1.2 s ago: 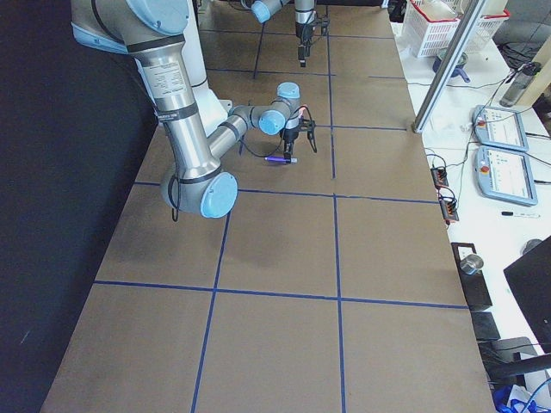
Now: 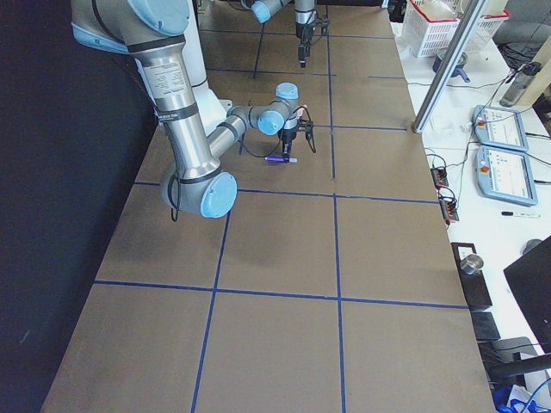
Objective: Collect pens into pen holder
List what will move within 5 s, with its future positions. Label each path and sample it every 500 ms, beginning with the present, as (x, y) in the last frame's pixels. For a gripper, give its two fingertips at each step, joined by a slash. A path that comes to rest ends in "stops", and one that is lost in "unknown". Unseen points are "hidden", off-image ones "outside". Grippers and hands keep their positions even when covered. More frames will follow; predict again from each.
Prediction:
purple pen: (281, 159) (280, 158) (280, 152) (282, 134) (283, 132) (283, 130) (284, 127) (287, 124) (297, 110) (303, 100) (306, 94)
robot's right gripper: (287, 157)/(287, 162) (287, 158)/(286, 161) (286, 152)/(286, 154) (289, 134)/(289, 136) (290, 128)/(290, 131) (290, 127)/(290, 130) (291, 127)/(291, 129) (294, 122)/(294, 125) (303, 108)/(303, 111) (311, 97)/(311, 100) (313, 88)/(313, 91)

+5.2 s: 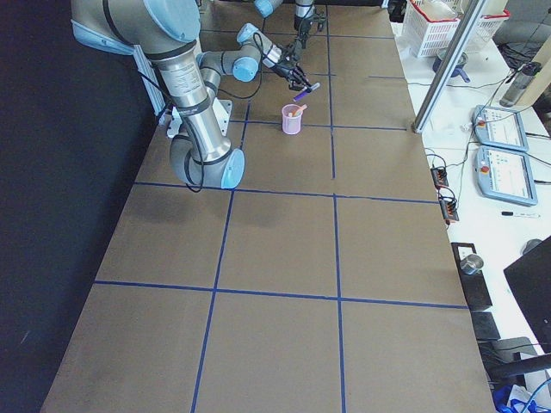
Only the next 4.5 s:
purple pen: (307, 92) (303, 97) (299, 101) (295, 112) (292, 120) (292, 120) (292, 120) hidden hidden (292, 120)
robot's left gripper: (301, 53)/(296, 62) (301, 52)/(296, 61) (301, 52)/(296, 61) (301, 52)/(296, 61) (301, 52)/(296, 61) (303, 49)/(298, 58) (309, 38)/(305, 47) (321, 10)/(315, 18) outside outside
robot's right gripper: (312, 89)/(311, 92) (308, 95)/(308, 98) (304, 98)/(303, 101) (301, 94)/(299, 103) (301, 89)/(297, 103) (301, 98)/(298, 112) (308, 112)/(309, 128) (316, 151)/(324, 169) (300, 211)/(312, 235) (275, 250)/(282, 280)

